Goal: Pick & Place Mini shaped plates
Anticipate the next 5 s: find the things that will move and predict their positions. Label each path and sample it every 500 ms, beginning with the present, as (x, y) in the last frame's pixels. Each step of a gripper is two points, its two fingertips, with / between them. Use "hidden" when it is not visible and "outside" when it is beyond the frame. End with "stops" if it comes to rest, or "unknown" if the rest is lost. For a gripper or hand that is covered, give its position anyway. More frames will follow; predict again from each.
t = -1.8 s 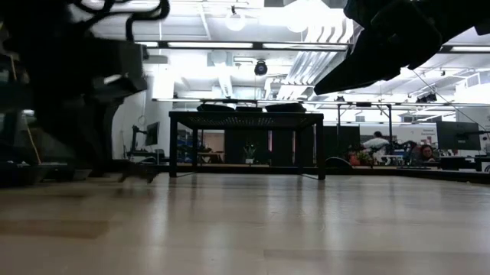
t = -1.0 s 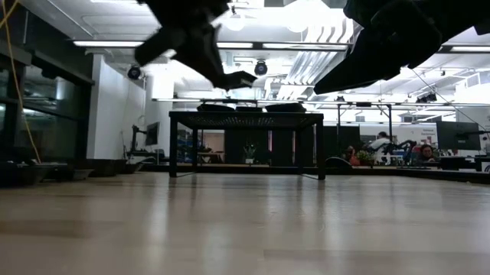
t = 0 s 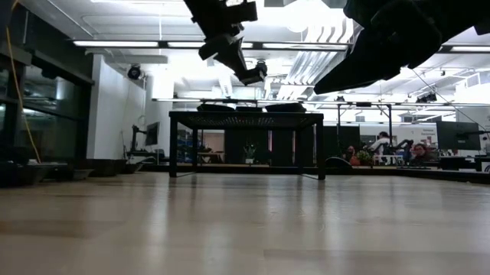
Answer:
small black shaped dish: (250, 76) (250, 85) (250, 91) (250, 94) (250, 95) (248, 99) (247, 102) (247, 104) stops
robot's left gripper: (245, 78)/(245, 78) (248, 82)/(248, 82) (249, 92)/(249, 92) (248, 95)/(248, 95) (249, 96)/(249, 96) (248, 99)/(248, 99) (245, 101)/(245, 101) (245, 101)/(245, 101) (247, 98)/(248, 100) (245, 98)/(246, 100) (247, 103)/(248, 105)

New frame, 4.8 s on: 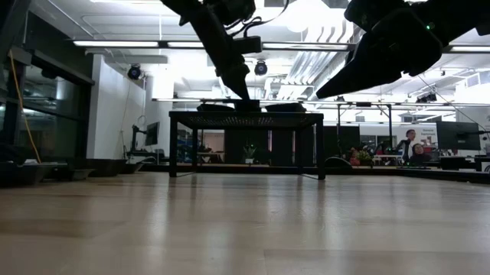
robot's left gripper: (245, 98)/(246, 101) (248, 105)/(249, 108) (249, 95)/(250, 97) (246, 93)/(246, 93) (247, 97)/(247, 97) (250, 98)/(250, 98) (252, 99)/(252, 99) (252, 106)/(252, 106) (252, 109)/(252, 109) (253, 107)/(253, 107) (247, 96)/(247, 96)

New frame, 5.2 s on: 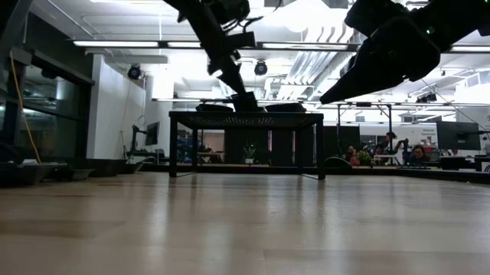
robot's left gripper: (243, 95)/(243, 95) (240, 92)/(240, 92) (238, 93)/(238, 93) (237, 94)/(236, 94) (242, 84)/(235, 90) (242, 90)/(234, 96) (242, 91)/(235, 96) (242, 96)/(235, 100) (242, 95)/(235, 99) (240, 96)/(237, 98) (237, 98)/(234, 100)

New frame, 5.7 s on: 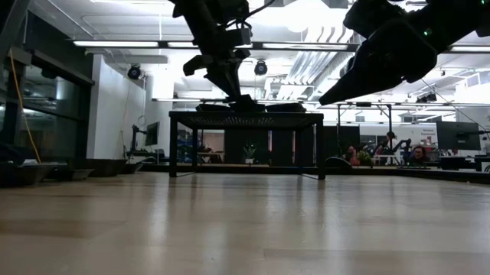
robot's left gripper: (237, 98)/(235, 99) (234, 99)/(231, 100) (233, 99)/(231, 100) (232, 100)/(232, 100) (230, 100)/(230, 100) (231, 94)/(230, 94) (233, 93)/(222, 99) (236, 101)/(225, 107) (236, 103)/(229, 106) (231, 105)/(230, 105) (227, 105)/(227, 105)

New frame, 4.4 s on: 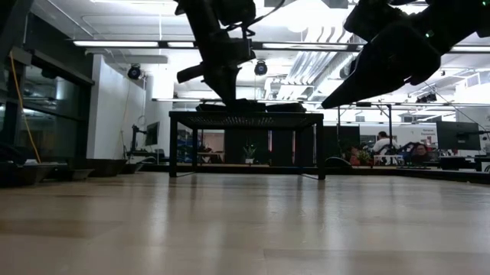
small black shaped dish: (240, 106) (240, 106) (239, 97) (238, 86) (253, 85) (257, 92) (260, 93) (260, 95) (259, 100) (258, 105) (259, 107)
robot's left gripper: (232, 105)/(230, 106) (230, 105)/(229, 105) (221, 106)/(221, 106) (227, 83)/(227, 83) (242, 82)/(242, 82) (247, 90)/(247, 90) (252, 91)/(252, 91) (252, 93)/(251, 93) (249, 100)/(249, 100) (252, 99)/(250, 101) (248, 87)/(243, 93)

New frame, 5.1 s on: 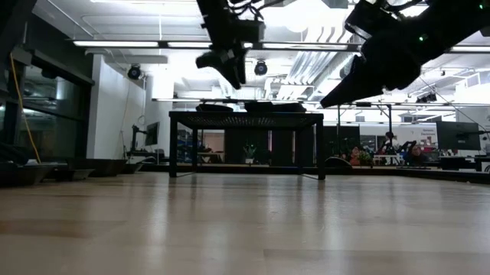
shallow black mini plate: (24, 175) (24, 175) (24, 175) (24, 175) (24, 175) (24, 175) (23, 175) (21, 175) (19, 176) (34, 166) (103, 125)
robot's left gripper: (242, 84)/(238, 89) (229, 101)/(222, 105) (192, 87)/(187, 93) (125, 123)/(115, 128) (75, 126)/(58, 129) (24, 141)/outside (11, 165)/outside (11, 174)/outside outside (3, 171)/(3, 171) (110, 109)/(110, 109)
robot's right gripper: (321, 105)/(322, 104) (307, 101)/(310, 99) (289, 92)/(290, 93) (293, 99)/(294, 101) (300, 108)/(300, 111) (301, 107)/(301, 110) (302, 108)/(302, 110) (303, 109)/(303, 111) (304, 110)/(303, 111) (311, 98)/(308, 100) (334, 98)/(331, 102)

